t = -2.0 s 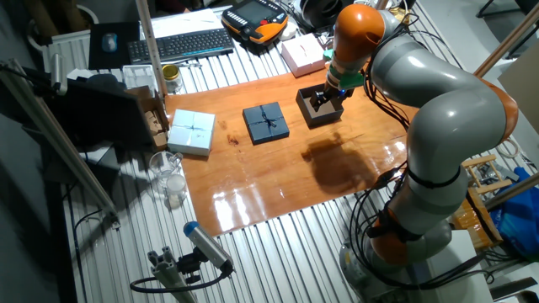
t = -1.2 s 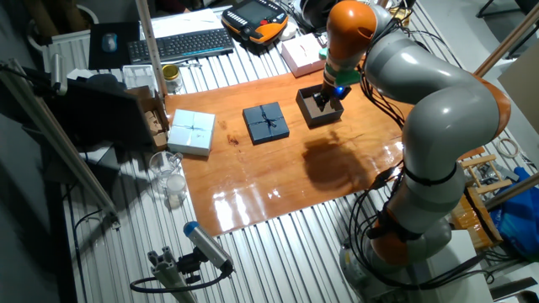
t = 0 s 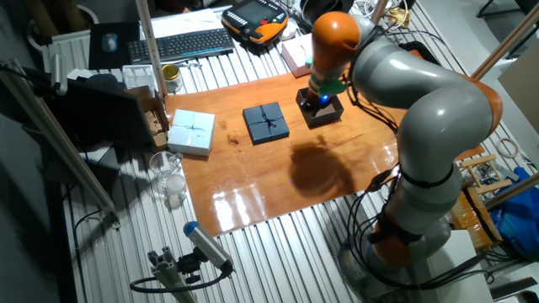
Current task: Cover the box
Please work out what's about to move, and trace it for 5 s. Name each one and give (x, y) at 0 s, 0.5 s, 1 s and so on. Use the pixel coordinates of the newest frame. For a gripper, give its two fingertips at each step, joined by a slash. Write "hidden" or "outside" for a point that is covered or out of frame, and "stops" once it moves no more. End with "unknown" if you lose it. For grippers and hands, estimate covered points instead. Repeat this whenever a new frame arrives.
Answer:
gripper: (312, 114)/(312, 114) (304, 117)/(304, 117) (295, 119)/(295, 119) (292, 120)/(292, 120) (292, 121)/(292, 121) (292, 121)/(292, 121) (291, 120)/(291, 120) (284, 119)/(284, 119) (277, 120)/(277, 120) (274, 120)/(274, 120) (273, 121)/(273, 121)

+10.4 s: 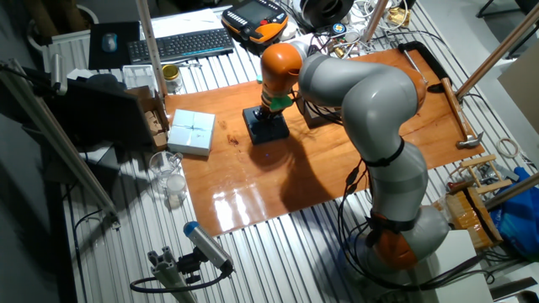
dark blue box lid with ribbon: (265, 123) (265, 123) (265, 123) (265, 123) (265, 123) (265, 123) (266, 122) (268, 120) (271, 116) (276, 113) (285, 111)
gripper: (264, 120)/(270, 118) (265, 120)/(267, 119) (265, 120)/(267, 119) (263, 121)/(269, 119) (265, 120)/(267, 120) (265, 120)/(267, 120) (265, 119)/(268, 118) (267, 116)/(269, 116) (270, 111)/(272, 111) (277, 108)/(279, 107) (285, 107)/(287, 106)

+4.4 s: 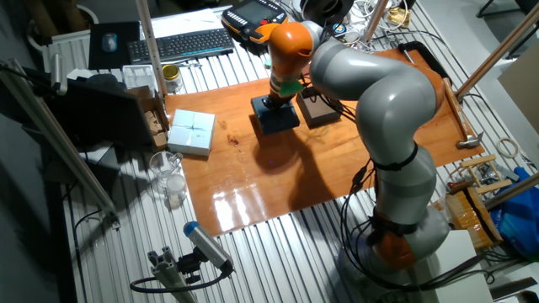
dark blue box lid with ribbon: (275, 114) (283, 112) (287, 111) (287, 110) (290, 109) (295, 107) (301, 105) (307, 104) (314, 104) stops
gripper: (275, 109)/(278, 108) (284, 107)/(286, 107) (286, 107)/(289, 107) (286, 107)/(289, 107) (286, 107)/(289, 107) (292, 104)/(294, 103) (300, 100)/(302, 100) (307, 99)/(309, 99) (312, 99)/(314, 98) stops

